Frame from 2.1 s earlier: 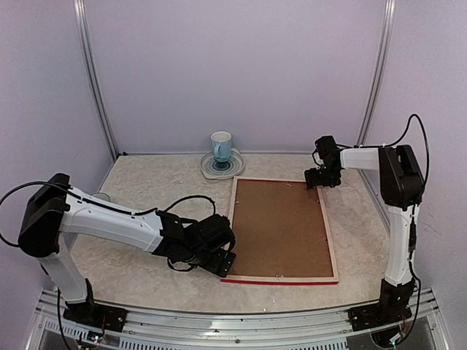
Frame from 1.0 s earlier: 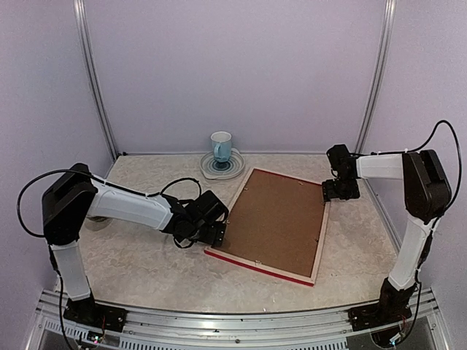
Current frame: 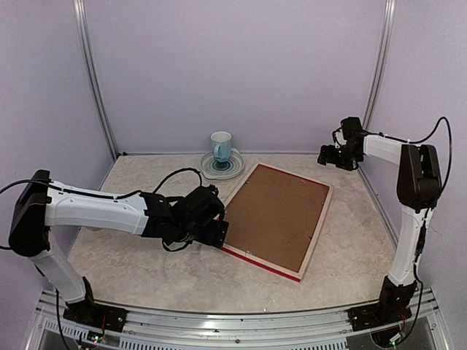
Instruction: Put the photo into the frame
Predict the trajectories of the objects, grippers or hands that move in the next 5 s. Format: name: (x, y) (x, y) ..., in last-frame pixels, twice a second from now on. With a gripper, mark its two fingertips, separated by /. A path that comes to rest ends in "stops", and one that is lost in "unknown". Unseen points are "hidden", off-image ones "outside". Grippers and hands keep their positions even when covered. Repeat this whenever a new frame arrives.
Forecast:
red wooden picture frame: (273, 215) (273, 215) (270, 213) (262, 209) (261, 211) (262, 214) (262, 214) (262, 214) (261, 214) (257, 214) (252, 215)
robot's left gripper: (194, 221)/(224, 231) (185, 244)/(213, 256) (188, 239)/(216, 249) (186, 235)/(214, 242) (175, 236)/(203, 244) (169, 226)/(198, 231) (170, 219)/(198, 220) (174, 218)/(201, 218) (183, 219)/(209, 218) (183, 219)/(209, 218) (168, 214)/(194, 214)
robot's right gripper: (319, 161)/(338, 166) (316, 161)/(331, 168) (314, 177)/(328, 184) (317, 195)/(333, 202) (317, 209)/(335, 215) (312, 213)/(331, 218) (308, 201)/(327, 207) (305, 207)/(323, 213) (317, 197)/(335, 205) (309, 211)/(326, 218) (307, 213)/(324, 220)

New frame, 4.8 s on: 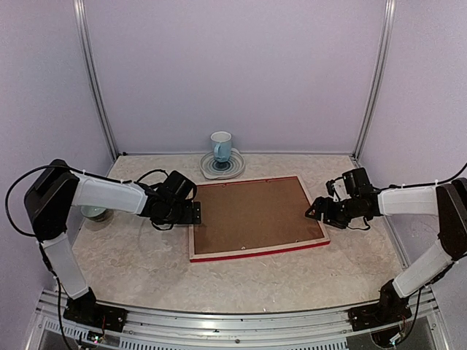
robot's left gripper: (171, 216)/(198, 215) (168, 215)/(193, 216) (170, 215)/(194, 215) (174, 215)/(196, 217) (178, 215)/(196, 216) (182, 216)/(196, 216) (183, 216)/(196, 216) (179, 214)/(194, 214) (180, 217)/(195, 217) stops

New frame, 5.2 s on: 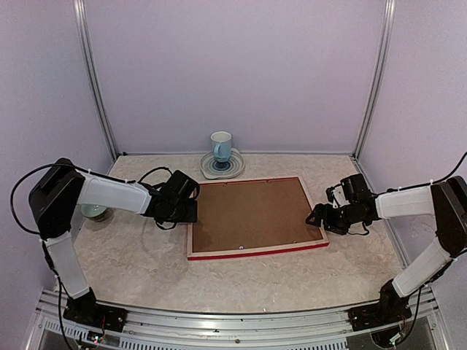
robot's left gripper: (179, 213)/(195, 213) (184, 215)/(200, 215) (187, 214)/(197, 215) (189, 214)/(194, 214) (184, 209)/(200, 210) (182, 221)/(199, 223) stops
robot's right gripper: (306, 221)/(324, 227) (306, 221)/(324, 227) (306, 221)/(324, 227) (306, 221)/(324, 227) (309, 214)/(329, 219) (311, 206)/(330, 208) (311, 213)/(328, 215) (309, 213)/(325, 214) (307, 215)/(320, 215) stops

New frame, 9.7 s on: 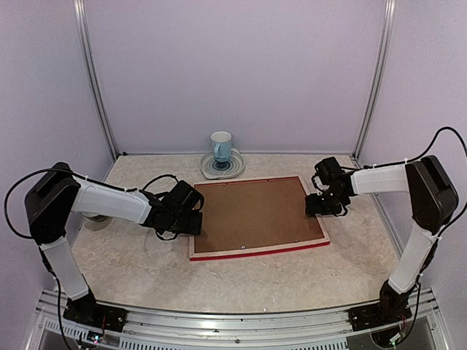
robot's left gripper: (183, 223)/(200, 224) (181, 210)/(209, 216) (219, 205)/(244, 226) (252, 221)/(267, 250) (251, 230)/(262, 255) (253, 235)/(261, 255) (253, 244)/(258, 257) (255, 247)/(257, 254) (256, 248)/(258, 252) (254, 249)/(256, 252) (255, 238)/(257, 242)
robot's right gripper: (306, 212)/(323, 211) (307, 198)/(332, 197) (309, 201)/(333, 200) (314, 182)/(338, 184) (314, 189)/(339, 191) (314, 188)/(338, 192) (312, 190)/(336, 194) (312, 191)/(335, 195) (314, 199)/(337, 205) (316, 210)/(336, 221) (312, 213)/(329, 226)

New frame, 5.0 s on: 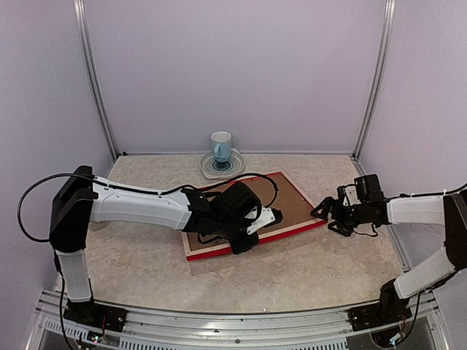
red wooden picture frame: (244, 210) (244, 210) (244, 210) (244, 210) (245, 210) (245, 211) (245, 206) (246, 206) (244, 206) (243, 200) (242, 190)
robot's left gripper: (255, 237)/(257, 242) (255, 238)/(256, 242) (255, 238)/(256, 242) (255, 238)/(256, 242) (254, 236)/(257, 242) (254, 217)/(267, 248) (255, 220)/(265, 248) (252, 225)/(257, 241) (254, 230)/(256, 237) (258, 218)/(261, 225) (265, 183)/(269, 190)
robot's right gripper: (312, 213)/(328, 226) (307, 215)/(317, 230) (308, 216)/(312, 228) (309, 216)/(311, 226) (310, 220)/(310, 226) (311, 225)/(310, 230) (315, 213)/(314, 219) (315, 213)/(316, 219) (315, 210)/(315, 219) (318, 189)/(323, 207) (327, 186)/(337, 205)

